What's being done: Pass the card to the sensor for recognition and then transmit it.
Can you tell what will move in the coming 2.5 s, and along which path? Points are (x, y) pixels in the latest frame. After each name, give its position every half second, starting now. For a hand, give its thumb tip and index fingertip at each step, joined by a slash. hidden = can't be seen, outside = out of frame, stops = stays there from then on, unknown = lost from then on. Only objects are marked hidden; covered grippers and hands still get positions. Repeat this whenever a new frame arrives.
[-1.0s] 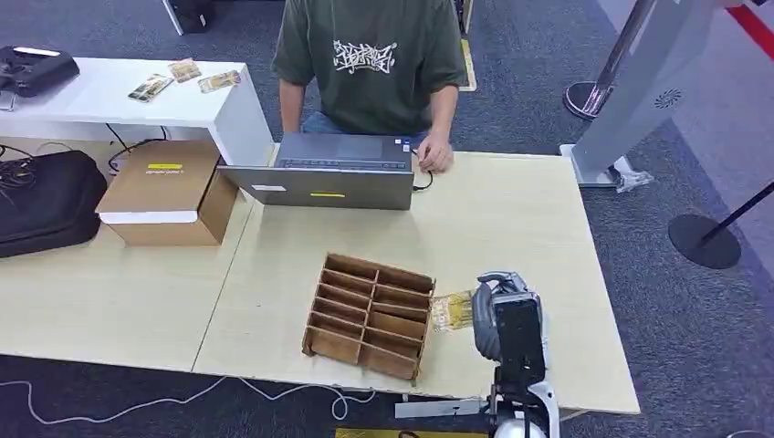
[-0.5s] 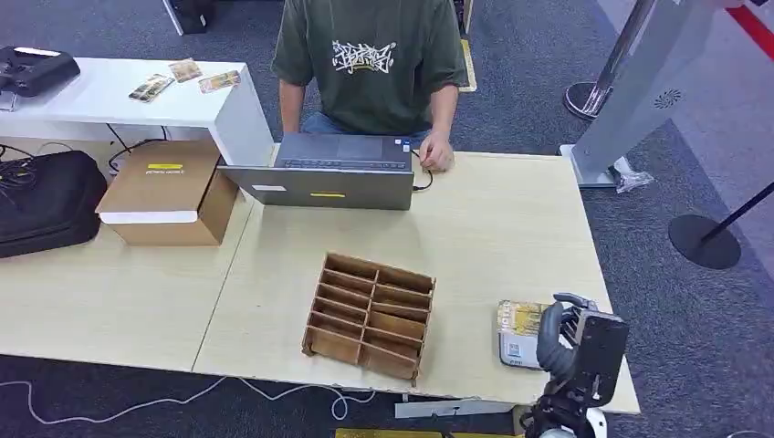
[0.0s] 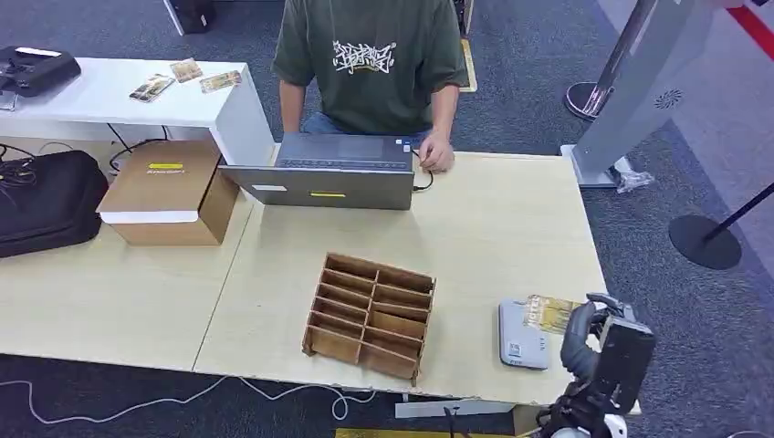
yellow printed card: (553, 315) (553, 258) (511, 181) hidden hidden hidden
robot hand: (580, 311)/(587, 301) (578, 255)/(585, 246) (531, 171)/(533, 162) (487, 95)/(485, 84) (446, 68)/(441, 54) (405, 70)/(398, 53)
human hand: (421, 155)/(423, 167) (424, 157)/(428, 167) (454, 140)/(457, 155) (457, 110)/(469, 115) (444, 87)/(461, 88) (432, 74)/(448, 81)

